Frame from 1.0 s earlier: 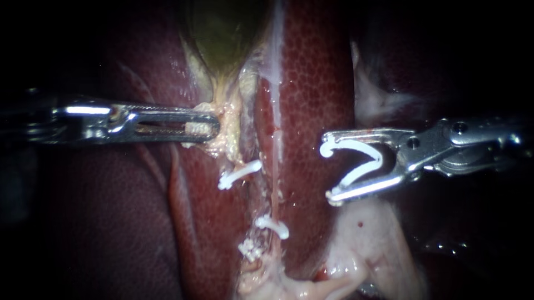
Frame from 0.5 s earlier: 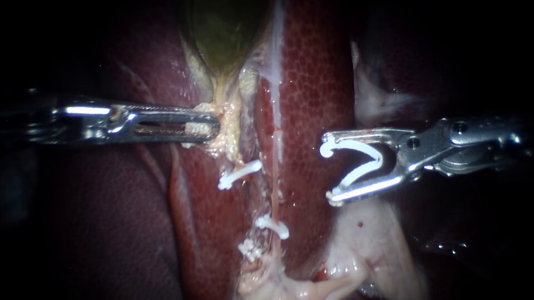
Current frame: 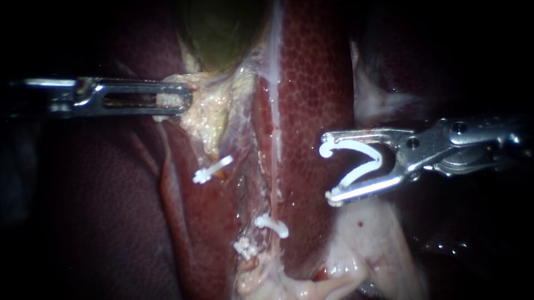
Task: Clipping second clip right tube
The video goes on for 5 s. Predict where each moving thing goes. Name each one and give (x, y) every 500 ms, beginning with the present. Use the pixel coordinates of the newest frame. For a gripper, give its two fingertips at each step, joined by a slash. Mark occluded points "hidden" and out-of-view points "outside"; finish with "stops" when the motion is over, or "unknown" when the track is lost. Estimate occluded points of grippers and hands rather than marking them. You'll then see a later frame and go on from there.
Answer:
white surgical clip: (354, 167) (353, 167) (343, 173) (321, 191) (305, 201) (290, 207) (275, 212) (270, 213) stops
left gripper: (192, 97)/(189, 103) (172, 84)/(169, 90) stops
right gripper: (322, 137)/(329, 202) (321, 137)/(328, 202) (314, 145)/(320, 207) (296, 167)/(298, 222) (284, 180)/(283, 230) (273, 185)/(270, 233) (258, 193)/(254, 235) (253, 198)/(248, 232) (251, 203)/(247, 230) (250, 209)/(247, 228) (249, 215)/(247, 225)

